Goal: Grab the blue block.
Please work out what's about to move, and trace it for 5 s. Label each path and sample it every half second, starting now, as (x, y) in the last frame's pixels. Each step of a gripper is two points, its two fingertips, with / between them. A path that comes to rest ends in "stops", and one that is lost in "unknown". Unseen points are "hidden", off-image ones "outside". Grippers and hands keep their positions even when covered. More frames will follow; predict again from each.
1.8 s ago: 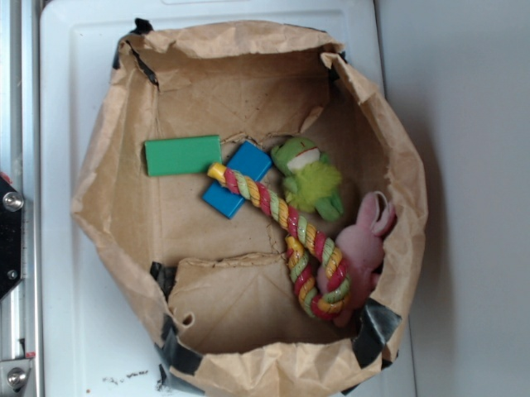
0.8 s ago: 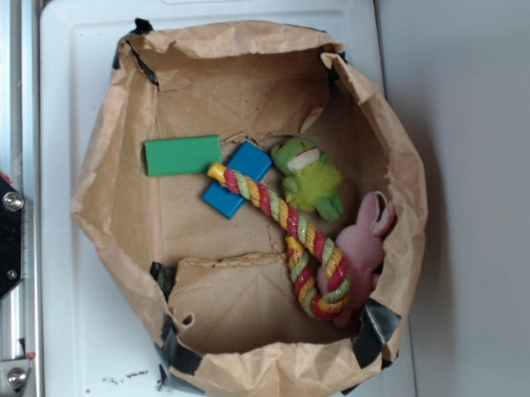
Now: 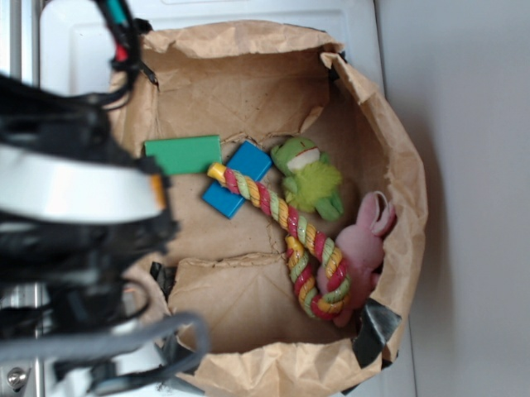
black robot gripper: (137, 178)/(149, 252) (170, 174)/(187, 240) (170, 157)/(190, 222) (165, 153)/(188, 216) (171, 152)/(194, 215) (199, 140)/(222, 203) (226, 131)/(250, 191) (222, 138)/(248, 195) (209, 147)/(238, 202) (220, 146)/(251, 196) (227, 146)/(262, 192)

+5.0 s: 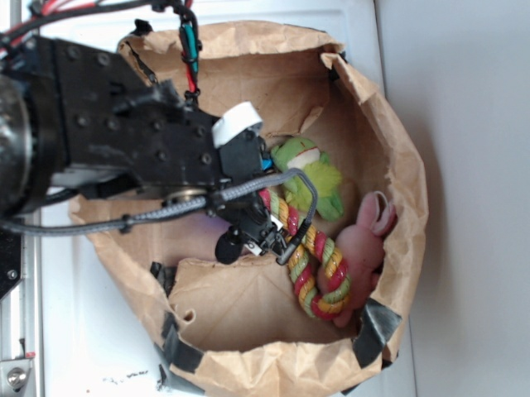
black robot gripper: (227, 146)/(262, 192) (227, 146)/(262, 192) (234, 152)/(270, 198) (224, 154)/(262, 200) (221, 155)/(259, 201) (218, 160)/(257, 206) (207, 153)/(248, 199) (205, 146)/(247, 191) (206, 146)/(247, 191) (199, 157)/(240, 200) (197, 165)/(237, 208)

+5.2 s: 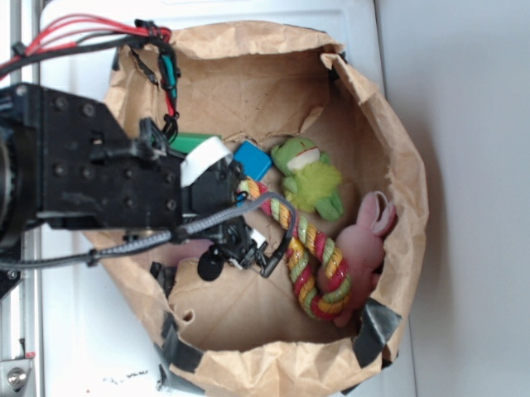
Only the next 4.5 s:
blue block: (238, 179) (238, 179) (241, 177) (242, 178) (246, 178) (251, 177) (253, 177) hidden (221, 188) (227, 171)
green block: (182, 152) (184, 150) (186, 144) (188, 142) (189, 139) (190, 138) (190, 137) (189, 137) hidden hidden
multicolored twisted rope toy: (294, 244) (294, 243) (296, 242) (296, 242) (305, 237) (310, 233) (311, 232) (305, 237) (299, 237) (297, 237)
green plush frog: (308, 177) (309, 177) (311, 176) (311, 176) (316, 175) (320, 173) (322, 172) (319, 172) stops
black robot gripper: (197, 169)/(237, 212) (207, 169)/(245, 212) (219, 165)/(255, 207) (225, 165)/(254, 198) (233, 165)/(259, 192) (239, 164)/(265, 191) (240, 164)/(266, 190) (219, 176)/(245, 203) (210, 174)/(237, 204) (213, 153)/(242, 189)

